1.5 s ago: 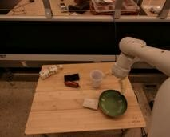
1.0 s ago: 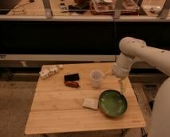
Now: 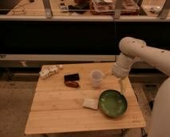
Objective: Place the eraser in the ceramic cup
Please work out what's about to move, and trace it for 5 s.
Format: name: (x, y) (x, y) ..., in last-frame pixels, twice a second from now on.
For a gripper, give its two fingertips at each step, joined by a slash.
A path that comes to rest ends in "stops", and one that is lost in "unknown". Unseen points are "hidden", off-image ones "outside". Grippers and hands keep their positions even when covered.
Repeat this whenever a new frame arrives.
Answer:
robot's right gripper: (119, 92)/(103, 80) (119, 92)/(103, 79) (118, 92)/(103, 79) (110, 85)/(99, 71) (102, 78)/(95, 63) (96, 78)/(92, 62) (89, 77)/(85, 62) (88, 77)/(84, 62) (87, 76)/(84, 62) (81, 76)/(80, 61) (79, 77)/(77, 63)

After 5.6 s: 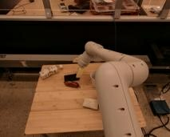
black rectangular eraser: (72, 78) (72, 78) (72, 78) (71, 77) (70, 76) (69, 74) (68, 68) (70, 65) (71, 64) (73, 63) (76, 63)
robot's right gripper: (76, 76)/(73, 62) (76, 77)/(72, 64) (77, 79)/(73, 66) (77, 79)/(73, 69) (76, 76)/(74, 73) (73, 71)/(72, 70) (74, 65)/(73, 64) (76, 61)/(75, 60) (78, 60)/(77, 60) (78, 60)/(78, 59) (81, 60)/(80, 59)

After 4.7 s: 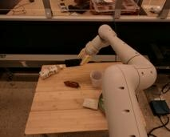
black rectangular eraser: (73, 63) (79, 62) (85, 63) (92, 64) (98, 66) (104, 68) (107, 71) (106, 73) (105, 73) (103, 73) (102, 71)
robot's right gripper: (79, 60)/(78, 59) (83, 60)/(83, 59) (91, 60)/(90, 59) (97, 62)/(97, 61) (106, 64)/(106, 63) (112, 66)/(112, 65) (112, 70)/(112, 69) (111, 72)/(111, 71) (110, 72)/(110, 71) (109, 71)/(109, 71) (107, 69)/(107, 68)

